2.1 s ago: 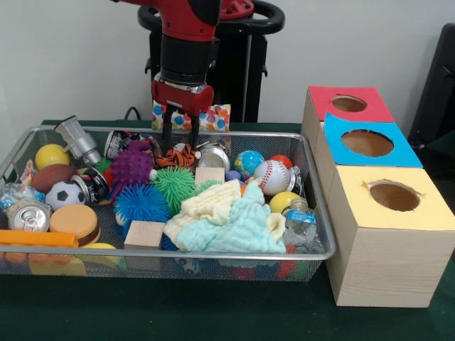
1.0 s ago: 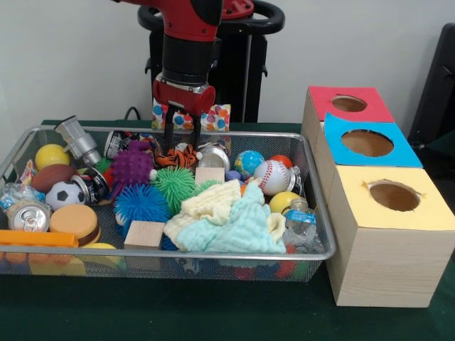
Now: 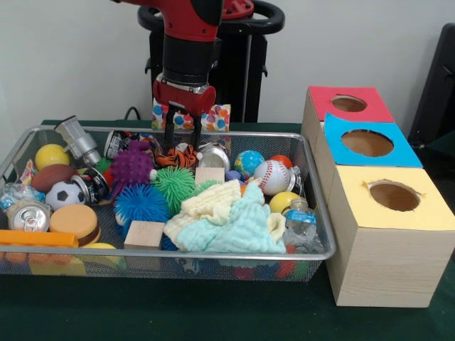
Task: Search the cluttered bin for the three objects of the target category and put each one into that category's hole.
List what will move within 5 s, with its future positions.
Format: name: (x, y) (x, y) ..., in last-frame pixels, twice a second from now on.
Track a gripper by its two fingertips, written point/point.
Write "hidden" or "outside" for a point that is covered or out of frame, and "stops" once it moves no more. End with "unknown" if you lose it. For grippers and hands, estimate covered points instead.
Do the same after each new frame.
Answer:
gripper: (187, 147)/(168, 140) (187, 147)/(168, 140) (190, 149)/(172, 142) (186, 142)/(167, 135) (184, 140)/(165, 133) (184, 141)/(166, 134) (190, 146)/(172, 139) (193, 152)/(175, 146) (193, 155)/(176, 148) (194, 158)/(176, 152) (191, 165)/(191, 165)

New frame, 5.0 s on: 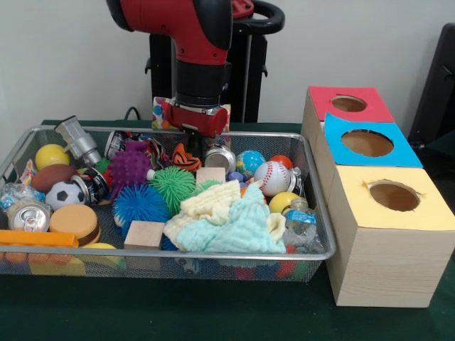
orange striped plush tiger: (186, 158) (186, 158) (183, 150) (175, 124) (165, 102) (159, 93) (157, 120) (166, 154) (169, 174) (164, 190) (162, 197)
polka-dot fabric pouch: (161, 153) (161, 153) (162, 152) (163, 145) (157, 133) (153, 127) (153, 136) (156, 140) (160, 143) stops
gripper: (191, 165)/(191, 165) (191, 165)/(191, 165) (189, 155)/(189, 155) (180, 125)/(180, 125) (172, 108)/(172, 108) (166, 101)/(166, 101) (162, 124)/(162, 124) (173, 154)/(173, 154) (176, 176)/(176, 176) (184, 183)/(164, 179) (184, 184)/(163, 180)

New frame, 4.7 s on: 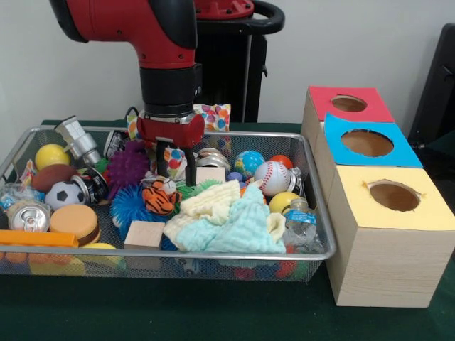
orange striped plush tiger: (161, 196) (163, 198) (166, 203) (166, 203) (166, 204) (168, 204) (172, 206) (171, 203) (157, 164) (161, 111) (212, 80)
gripper: (183, 184)/(163, 180) (184, 182)/(163, 178) (183, 181)/(162, 177) (177, 192)/(156, 187) (177, 204)/(156, 199) (180, 205)/(159, 201) (174, 204)/(173, 203) (175, 203)/(175, 203) (147, 153)/(147, 153) (149, 105)/(149, 104) (208, 73)/(208, 73)

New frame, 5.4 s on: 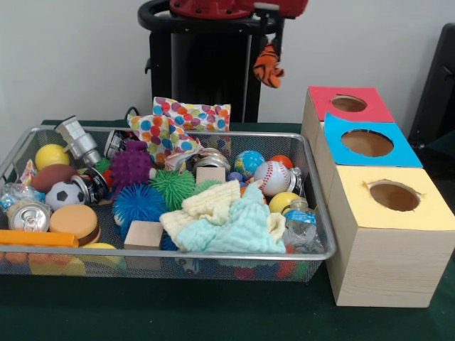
orange striped plush tiger: (268, 66) (318, 59) (349, 61) (348, 90) (331, 109) (332, 108) (331, 106) (324, 99) (316, 88) (326, 79) (340, 69)
gripper: (264, 62)/(263, 62) (314, 55)/(313, 55) (343, 58)/(343, 58) (342, 87)/(341, 87) (320, 109)/(319, 109) (322, 108)/(321, 108) (322, 105)/(321, 105) (314, 96)/(314, 96) (307, 84)/(306, 84) (319, 77)/(319, 77) (334, 65)/(333, 65)

